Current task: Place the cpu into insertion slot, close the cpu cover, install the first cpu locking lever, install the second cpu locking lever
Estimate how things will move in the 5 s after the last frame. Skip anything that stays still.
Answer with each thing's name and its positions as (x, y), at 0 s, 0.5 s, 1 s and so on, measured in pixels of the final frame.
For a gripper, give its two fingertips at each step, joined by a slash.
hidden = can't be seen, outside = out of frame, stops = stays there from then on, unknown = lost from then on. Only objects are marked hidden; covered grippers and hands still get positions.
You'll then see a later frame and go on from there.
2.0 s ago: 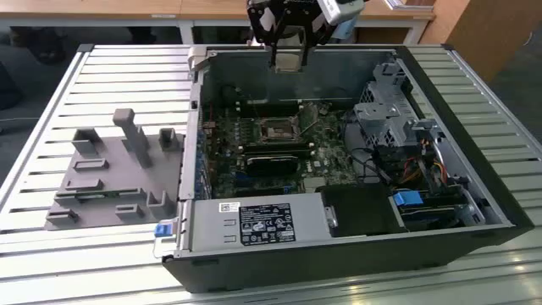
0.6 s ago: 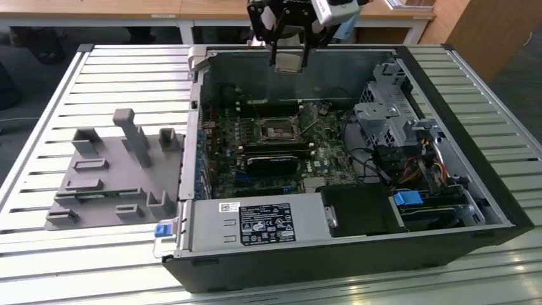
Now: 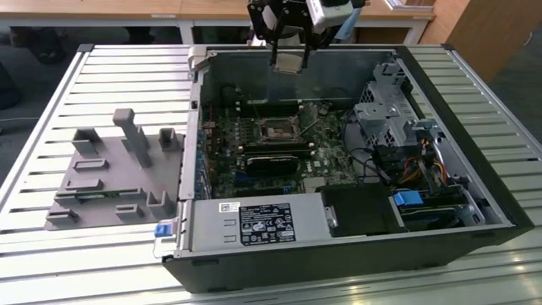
gripper: (303, 67)/(277, 63) (303, 68)/(278, 63) (303, 68)/(278, 63) (304, 70)/(279, 63) (304, 71)/(280, 63) (305, 72)/(281, 63) (305, 73)/(283, 64) (305, 75)/(284, 64) stops

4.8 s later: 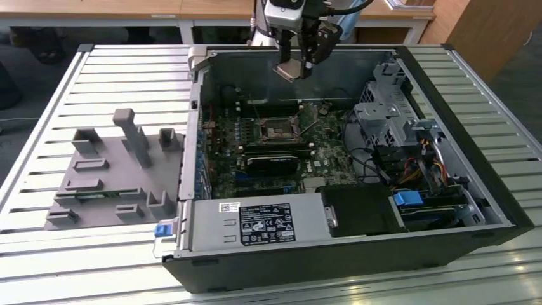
silver CPU chip: (290, 70) (290, 71) (290, 72) (290, 73) (290, 74) (290, 75) (290, 75) (289, 77) (289, 79) stops
gripper: (305, 79)/(286, 66) (304, 80)/(287, 67) (304, 81)/(288, 67) (303, 83)/(289, 68) (302, 84)/(290, 69) (301, 85)/(291, 70) (300, 86)/(292, 71) (299, 87)/(293, 71) (298, 88)/(294, 72) (297, 92)/(293, 76) (296, 95)/(292, 79)

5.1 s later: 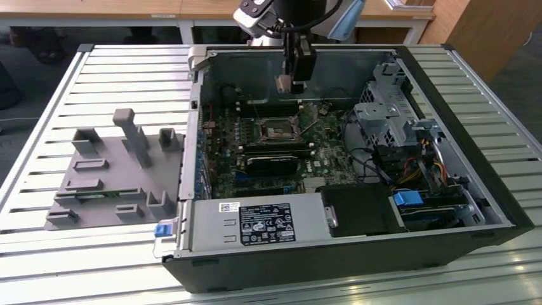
silver CPU chip: (288, 83) (287, 84) (287, 86) (287, 88) (286, 90) (286, 92) (286, 94) (286, 96) (285, 98) stops
gripper: (296, 95)/(292, 79) (296, 96)/(291, 80) (296, 98)/(291, 82) (295, 99)/(291, 84) (295, 101)/(291, 86) (295, 103)/(290, 88) (294, 105)/(290, 89) (294, 107)/(290, 91) (293, 109)/(289, 94) stops

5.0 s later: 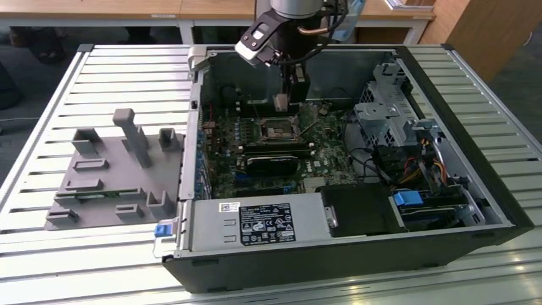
silver CPU chip: (285, 103) (285, 104) (284, 106) (284, 108) (283, 110) (283, 111) (282, 114) (282, 116) (281, 117) stops
gripper: (293, 114)/(289, 98) (292, 115)/(288, 100) (292, 117)/(288, 101) (292, 119)/(288, 103) (291, 121)/(288, 105) (291, 123)/(287, 108) (290, 126)/(287, 110) (290, 128)/(286, 113) (289, 128)/(285, 113) stops

